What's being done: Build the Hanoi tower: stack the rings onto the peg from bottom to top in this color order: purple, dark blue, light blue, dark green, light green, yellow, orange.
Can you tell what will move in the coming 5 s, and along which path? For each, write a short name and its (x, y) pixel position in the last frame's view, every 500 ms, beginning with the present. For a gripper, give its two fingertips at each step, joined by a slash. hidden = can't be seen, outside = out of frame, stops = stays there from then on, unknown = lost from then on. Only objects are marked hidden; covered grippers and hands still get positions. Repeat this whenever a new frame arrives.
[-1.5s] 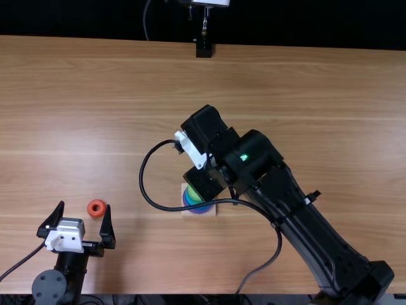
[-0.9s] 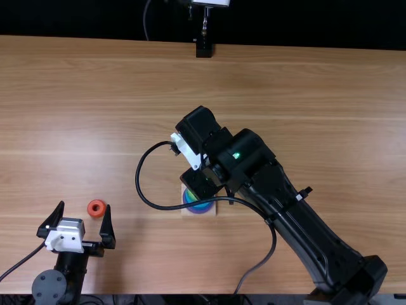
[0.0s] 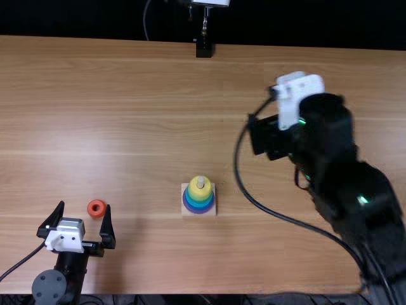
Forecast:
robot's left gripper: (66, 201)/(109, 205) (66, 201)/(109, 205) (66, 201)/(109, 205) (66, 201)/(109, 205) (66, 201)/(109, 205) (64, 202)/(107, 205) (58, 189)/(104, 192) (64, 175)/(108, 177) (59, 205)/(100, 203) (65, 210)/(104, 208) (70, 194)/(109, 194)
robot's right gripper: (246, 115)/(292, 98) (330, 151)/(384, 157) (315, 197)/(361, 203) (307, 204)/(351, 209) stops

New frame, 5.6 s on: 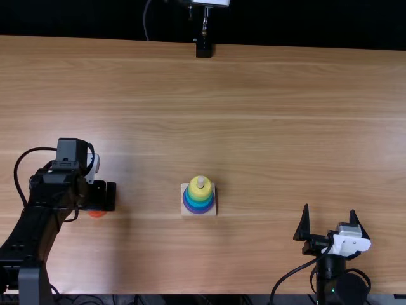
orange ring: (96, 208) (96, 208) (96, 208) (96, 208) (94, 203) (101, 196) (125, 187) (156, 183) (172, 177) (190, 177) (204, 178)
robot's left gripper: (72, 199)/(110, 199) (72, 206)/(110, 206) (76, 205)/(112, 205) (88, 204)/(106, 204) (88, 200)/(106, 201) (88, 193)/(107, 193) (116, 182)/(136, 182) (146, 178)/(166, 178) (161, 171)/(182, 171) (182, 172)/(202, 172) (195, 171)/(215, 173)

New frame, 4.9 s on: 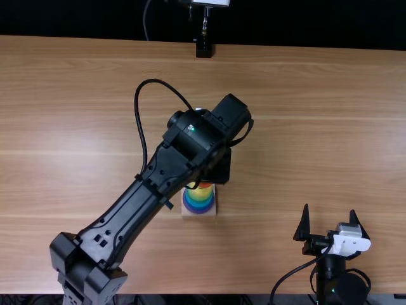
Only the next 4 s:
robot's left gripper: (194, 172)/(215, 173) (195, 171)/(215, 173) (192, 171)/(213, 172) (188, 175)/(209, 176) (186, 149)/(221, 148) (86, 119)/(131, 107) (51, 173)/(100, 174) (61, 200)/(106, 203) (64, 201)/(108, 204)

